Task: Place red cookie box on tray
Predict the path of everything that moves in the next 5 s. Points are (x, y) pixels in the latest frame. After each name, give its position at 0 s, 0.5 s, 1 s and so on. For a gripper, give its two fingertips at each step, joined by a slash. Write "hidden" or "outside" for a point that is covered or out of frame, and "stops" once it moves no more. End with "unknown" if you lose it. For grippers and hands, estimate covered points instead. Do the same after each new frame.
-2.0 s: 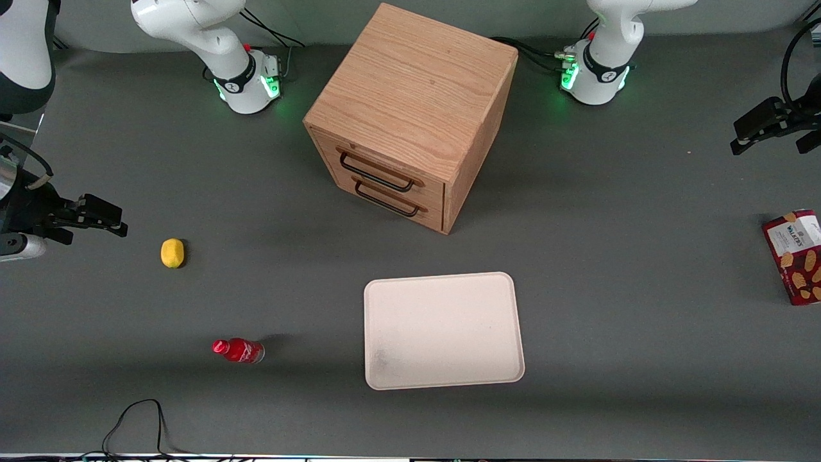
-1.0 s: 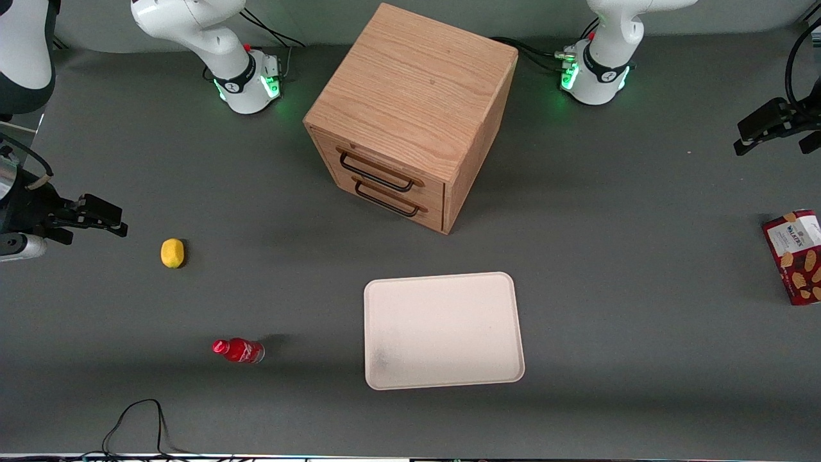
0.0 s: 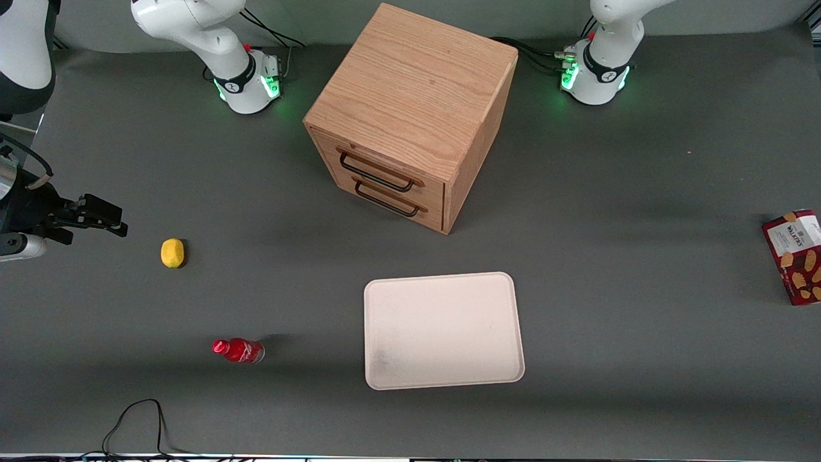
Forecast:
red cookie box: (799, 257) (799, 257) (799, 257) (799, 257) (799, 257) (799, 257) (797, 258) (820, 245) hidden hidden (771, 241)
gripper: outside outside outside outside (814, 262)/outside (806, 266)/outside (813, 263)/(814, 263) outside outside outside (804, 249)/(806, 249)

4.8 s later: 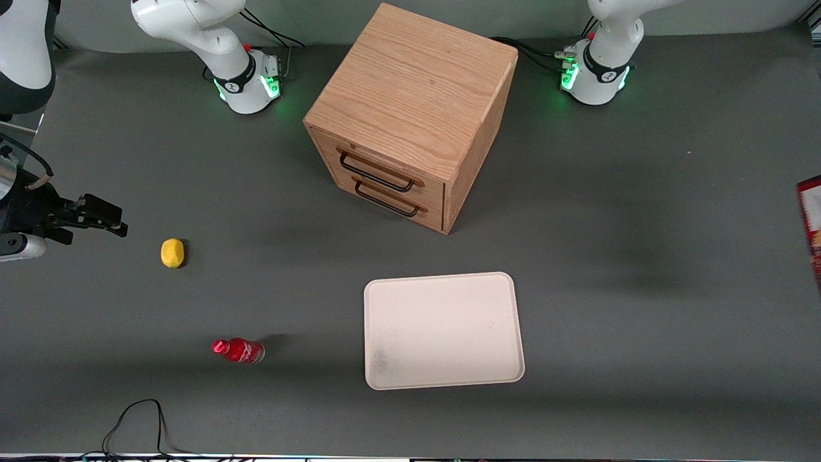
red cookie box: (820, 241) (697, 241) (608, 233) (567, 256) (533, 282) (519, 312) (510, 322) stops
gripper: outside (703, 253)/(705, 253) (608, 243)/(610, 244) (550, 242)/(553, 243) (533, 291)/(535, 291) (521, 324)/(523, 324) (515, 329)/(516, 329) (507, 330)/(513, 330) (503, 315)/(540, 314) (538, 245)/(591, 242) (567, 208)/(625, 203)

